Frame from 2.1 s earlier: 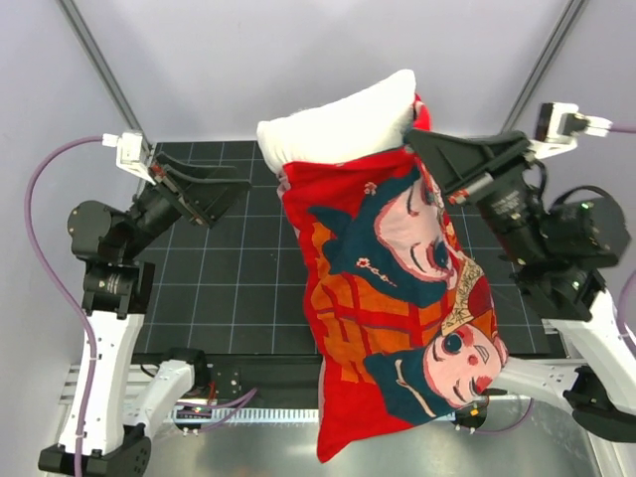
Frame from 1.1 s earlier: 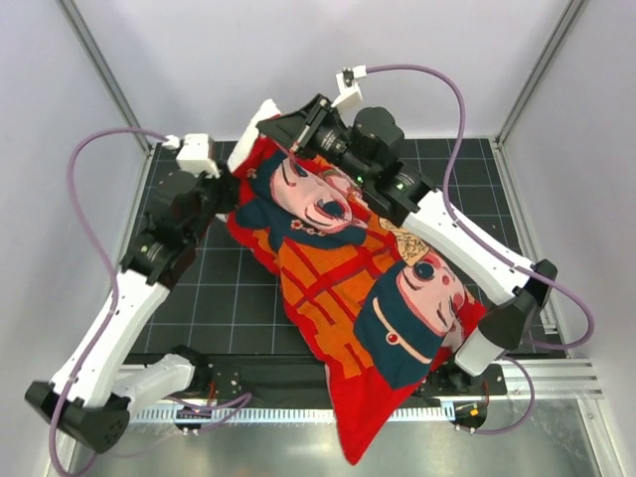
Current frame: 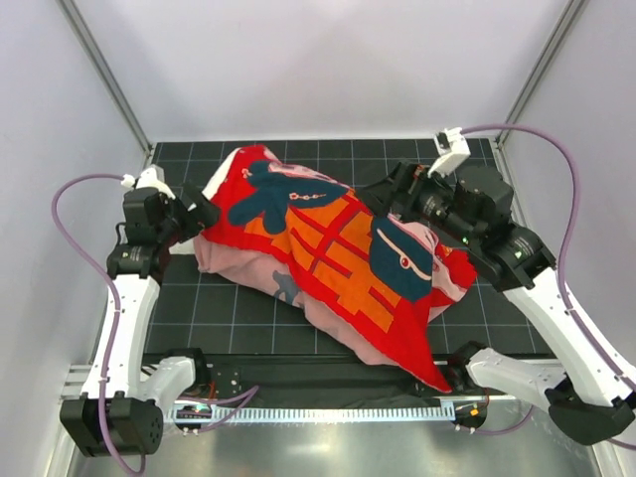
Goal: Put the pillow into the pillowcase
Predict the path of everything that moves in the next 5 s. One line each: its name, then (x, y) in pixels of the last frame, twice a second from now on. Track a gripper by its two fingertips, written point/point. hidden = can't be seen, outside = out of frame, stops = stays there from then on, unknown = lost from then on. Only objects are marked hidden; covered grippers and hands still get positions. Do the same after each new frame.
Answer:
white pillow: (308, 256) (308, 256) (311, 252) (313, 247) (316, 243) (351, 241) (356, 241) (357, 241) (361, 240) (378, 227) hidden
red patterned pillowcase: (330, 260) (326, 262) (326, 257) (326, 251) (326, 246) (368, 238) (374, 237) (375, 237) (379, 237) (389, 225) (417, 227)
robot's left gripper: (189, 225)/(218, 209) (209, 218)/(213, 216) (172, 219)/(172, 219) (160, 240)/(186, 215) (221, 227)/(222, 227) (240, 259)/(267, 244) (206, 263)/(220, 239) (233, 256)/(243, 236) (272, 243)/(278, 236) (304, 227)/(309, 221) (332, 201)/(336, 194)
robot's right gripper: (356, 190)/(387, 190) (382, 248)/(414, 254) (369, 251)/(398, 254) (363, 256)/(392, 257) (386, 211)/(388, 211) (349, 183)/(383, 180) (262, 225)/(290, 214) (260, 212)/(274, 207) (256, 211)/(259, 210) (234, 203)/(238, 202) (258, 192)/(261, 191)

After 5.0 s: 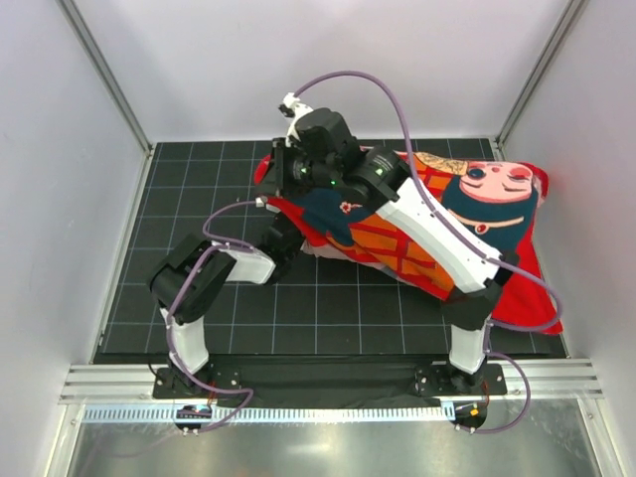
white pillow: hidden (394, 242) (386, 250) (384, 249) (335, 216) (306, 194) (304, 192) (303, 191) hidden hidden hidden
red patterned pillowcase: (417, 227) (405, 238) (394, 246) (392, 245) (345, 205) (313, 183) (310, 184) (307, 184) (299, 185) (292, 194) (293, 204)
robot's left gripper: (331, 201)/(335, 194) (303, 227)/(319, 216) (277, 275)/(293, 268) (288, 292)/(296, 286) (311, 254)/(312, 254) (304, 217)/(305, 217) (310, 198)/(311, 198) (286, 214)/(289, 211) (261, 242)/(266, 236) (245, 264)/(257, 248) (200, 273)/(215, 249)
robot's right gripper: (255, 191)/(259, 191) (280, 170)/(282, 171) (266, 183)/(268, 184) (262, 184)/(264, 185) (213, 215)/(216, 216) (235, 186)/(238, 187) (247, 185)/(250, 185) (288, 128)/(313, 131) (388, 143)/(409, 162) (388, 144)/(407, 164) (409, 138)/(423, 157)

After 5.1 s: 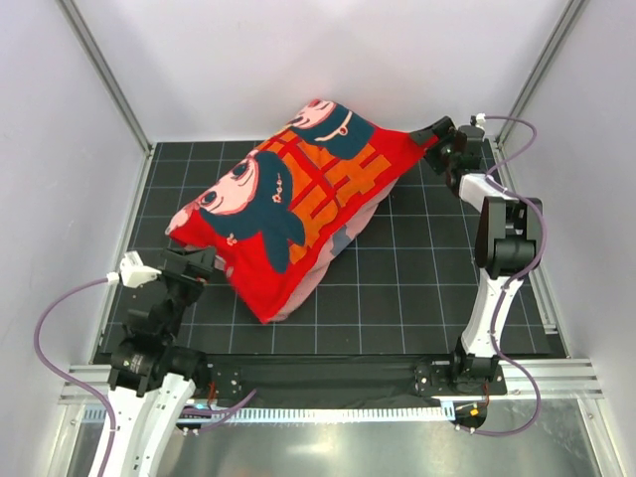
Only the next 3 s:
red patterned pillowcase: (293, 205) (293, 206) (294, 206) (323, 209) (335, 212) stops
robot's left gripper: (197, 272)/(212, 247) (208, 276)/(223, 251) (231, 249)/(232, 249) (230, 219)/(230, 219) (184, 214)/(209, 192) (189, 247)/(223, 239) (190, 259)/(224, 254)
robot's right gripper: (410, 135)/(423, 155) (406, 135)/(415, 149) (412, 146)/(413, 147) (465, 198)/(466, 199) (500, 177)/(521, 201) (454, 227)/(482, 235) (443, 240)/(474, 245)

